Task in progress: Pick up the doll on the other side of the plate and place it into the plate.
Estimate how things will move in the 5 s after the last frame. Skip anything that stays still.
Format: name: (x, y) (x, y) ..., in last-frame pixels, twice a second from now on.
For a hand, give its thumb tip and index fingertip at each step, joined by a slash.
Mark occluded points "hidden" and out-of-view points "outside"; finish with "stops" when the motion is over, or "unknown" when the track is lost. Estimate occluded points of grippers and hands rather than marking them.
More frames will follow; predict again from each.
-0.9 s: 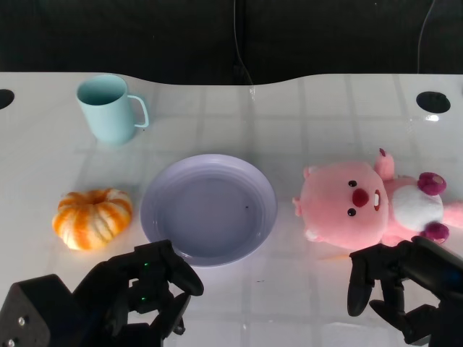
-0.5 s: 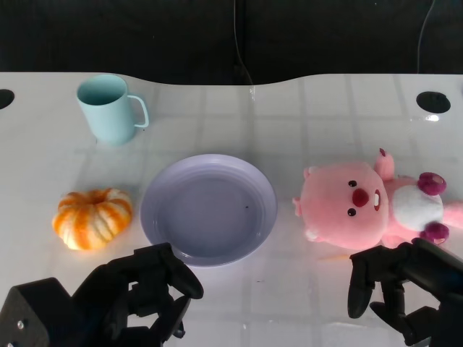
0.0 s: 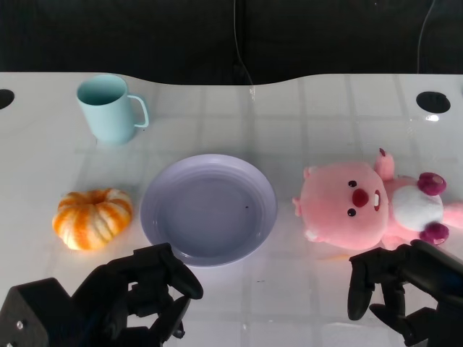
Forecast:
pink plush doll: (373, 206) (373, 206) (373, 206) (373, 206) (372, 206) (371, 203) (369, 194) (367, 190) (361, 186) (350, 174) (309, 160)
left robot hand: (187, 298)/(198, 295) (185, 297)/(197, 294) (183, 294)/(195, 290) (180, 287)/(193, 283) (179, 286)/(192, 283) (179, 286)/(191, 283) (180, 287)/(191, 284) (181, 288)/(192, 285) (182, 288)/(194, 285) (183, 288)/(195, 284) (186, 288)/(198, 285)
right robot hand: (372, 307)/(354, 317) (367, 300)/(348, 305) (371, 259)/(349, 218) (385, 226)/(388, 138) (397, 234)/(396, 148) (401, 239)/(396, 168) (397, 226)/(389, 174) (394, 216)/(383, 171) (390, 211)/(374, 167) (380, 200)/(365, 153) (343, 183)/(328, 136)

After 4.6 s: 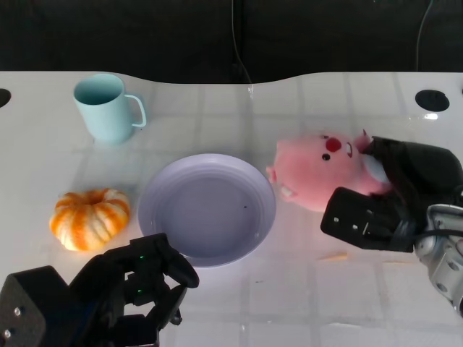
pink plush doll: (347, 172) (300, 156) (252, 141) (218, 148) (202, 166) (197, 176) stops
left robot hand: (183, 288)/(195, 284) (187, 289)/(199, 285) (191, 290)/(203, 287) (194, 290)/(205, 287) (195, 291)/(206, 288) (195, 291)/(206, 288) (196, 291)/(208, 288) (198, 291)/(209, 288) (200, 293)/(211, 290) (199, 293)/(211, 290) (195, 293)/(207, 290)
right robot hand: (378, 197)/(363, 150) (334, 180)/(319, 132) (290, 162)/(275, 114) (258, 166)/(240, 121) (242, 183)/(221, 132) (242, 197)/(216, 127) (264, 219)/(233, 146) (286, 241)/(250, 166) (326, 267)/(298, 239) (355, 286)/(332, 288) (364, 296)/(345, 302)

